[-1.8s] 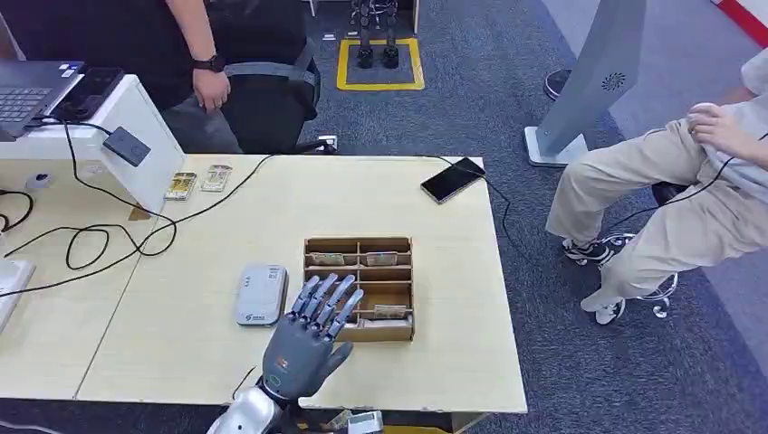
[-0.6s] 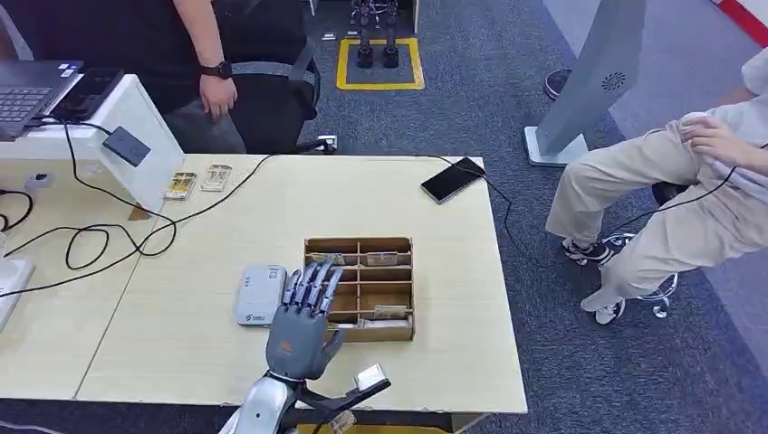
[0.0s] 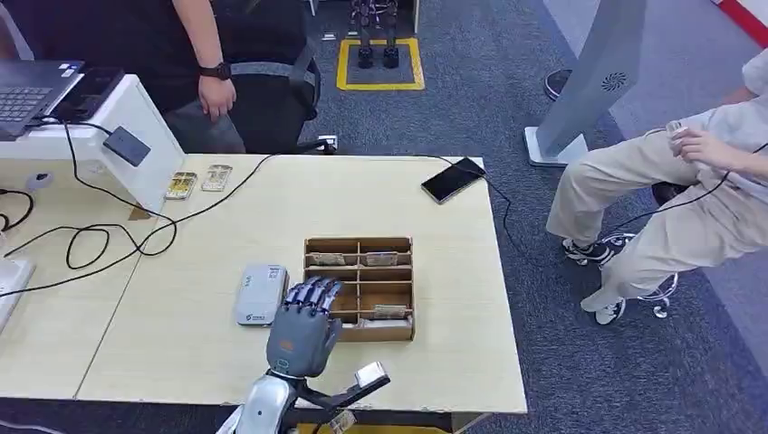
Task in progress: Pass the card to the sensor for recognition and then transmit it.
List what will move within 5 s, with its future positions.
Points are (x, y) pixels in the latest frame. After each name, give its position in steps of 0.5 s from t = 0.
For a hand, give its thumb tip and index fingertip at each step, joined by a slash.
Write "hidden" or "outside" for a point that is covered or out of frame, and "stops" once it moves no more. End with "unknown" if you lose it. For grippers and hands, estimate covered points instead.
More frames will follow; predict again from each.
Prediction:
yellow printed card: (332, 325) hidden hidden hidden (330, 327) (322, 313) (321, 313) (321, 313) (323, 315) (331, 320) (334, 323)
yellow printed card: (390, 312) (390, 312) (390, 312) (387, 314) (384, 312) (374, 311) (371, 316) (368, 320) (371, 324) (382, 326) (386, 327)
white handheld controller: (682, 135) (681, 137) (683, 136) (695, 131) (696, 131) (697, 131) (696, 134) (695, 136) (694, 141) (691, 147) (689, 152)
grey robot hand: (340, 320)/(340, 283) (345, 325)/(350, 302) (350, 330)/(359, 319) (347, 330)/(354, 312) (328, 310)/(326, 252) (327, 301)/(319, 240) (332, 311)/(324, 252) (337, 322)/(329, 264) (336, 328)/(327, 269) (326, 327)/(314, 265) (322, 331)/(311, 269)
standing person's right hand with watch: (203, 113)/(214, 120) (208, 117)/(217, 126) (223, 133)/(230, 144) (276, 194)/(283, 207) (318, 259)/(329, 264) (345, 293)/(351, 305) (353, 288)/(360, 301) (361, 283)/(369, 297) (356, 270)/(364, 283) (332, 242)/(339, 254) (308, 212)/(315, 225)
standing person's left hand: outside outside outside (107, 71)/(96, 79) (167, 83)/(162, 90) (172, 84)/(168, 92) (172, 85)/(168, 93) (172, 87)/(167, 94) (169, 86)/(165, 94) (163, 83)/(159, 91) (152, 76)/(148, 86)
seated person's hand: (676, 131)/(670, 139) (675, 133)/(669, 142) (677, 132)/(670, 142) (687, 123)/(678, 136) (688, 123)/(681, 138) (690, 124)/(682, 139) (687, 127)/(681, 142) (685, 130)/(679, 145) (683, 135)/(677, 149) (679, 141)/(673, 152) (677, 146)/(673, 156)

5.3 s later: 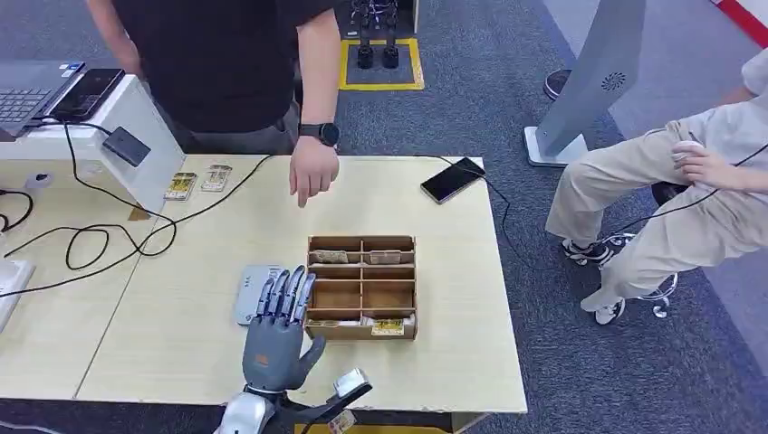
yellow printed card: (334, 323) (334, 323) (334, 323) (334, 323) (332, 323) (330, 324) (329, 324) (329, 324) (329, 324) (333, 331) (308, 294)
brown divided box: (361, 287) (361, 287) (361, 287) (361, 287) (360, 289) (359, 291) (359, 291) (359, 291) (359, 291) (357, 298) (356, 302)
white handheld controller: (689, 155) (684, 155) (680, 156) (678, 156) (679, 153) (679, 150) (679, 150) (679, 154) (684, 144) (725, 95) (741, 69)
grey robot hand: (322, 337)/(313, 275) (323, 338)/(314, 277) (326, 350)/(325, 289) (342, 364)/(348, 307) (334, 353)/(333, 294) (326, 341)/(319, 281) (324, 334)/(318, 279) (330, 331)/(332, 305) (337, 329)/(344, 320) (342, 332)/(347, 323) (306, 293)/(312, 283)
standing person's right hand with watch: (293, 193)/(301, 207) (283, 162)/(296, 180) (281, 199)/(304, 219) (290, 216)/(317, 239) (290, 216)/(317, 239) (289, 216)/(317, 239) (289, 216)/(317, 239) (288, 217)/(316, 240) (289, 217)/(317, 240) (286, 213)/(309, 236) (286, 204)/(317, 228)
standing person's left hand: (143, 71)/(138, 82) (130, 68)/(122, 78) (142, 73)/(137, 83) stops
seated person's hand: (677, 147)/(673, 159) (672, 146)/(668, 158) (668, 147)/(665, 158) (666, 147)/(662, 158) (667, 145)/(663, 157) (667, 142)/(663, 155) (668, 143)/(664, 155) (668, 145)/(665, 157) (673, 135)/(670, 147) (715, 89)/(706, 104) (730, 65)/(719, 80)

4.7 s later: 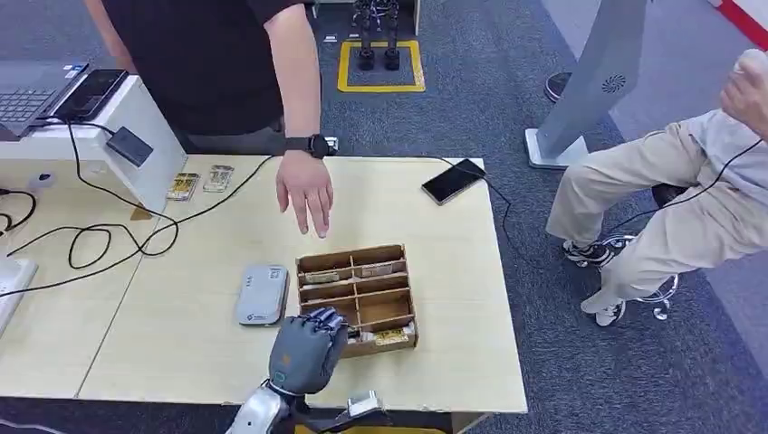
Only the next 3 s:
yellow printed card: (336, 336) (289, 266) (275, 251) (265, 224) (209, 193) (184, 183) (182, 186)
white handheld controller: (750, 68) (736, 70) (672, 80) (668, 77) (727, 71) (756, 73) (760, 75)
grey robot hand: (343, 334)/(347, 326) (281, 266)/(289, 254) (268, 248)/(275, 237) (263, 224)/(264, 213) (279, 223)/(234, 194) (255, 232)/(178, 191) (209, 245)/(107, 192)
standing person's right hand with watch: (283, 211)/(304, 234) (288, 199)/(325, 224) (271, 223)/(289, 246) (274, 221)/(282, 228) (220, 190)/(227, 197) (181, 185)/(189, 196) (165, 193)/(174, 205)
standing person's left hand: (143, 73)/(138, 83) (142, 73)/(137, 83) (145, 76)/(140, 85) (146, 77)/(142, 86) (143, 74)/(138, 84) (124, 70)/(114, 80) (75, 57)/(42, 59)
seated person's hand: (740, 64)/(727, 80) (724, 66)/(714, 80) (684, 68)/(654, 82) (678, 64)/(648, 80) (723, 67)/(707, 81) outside outside

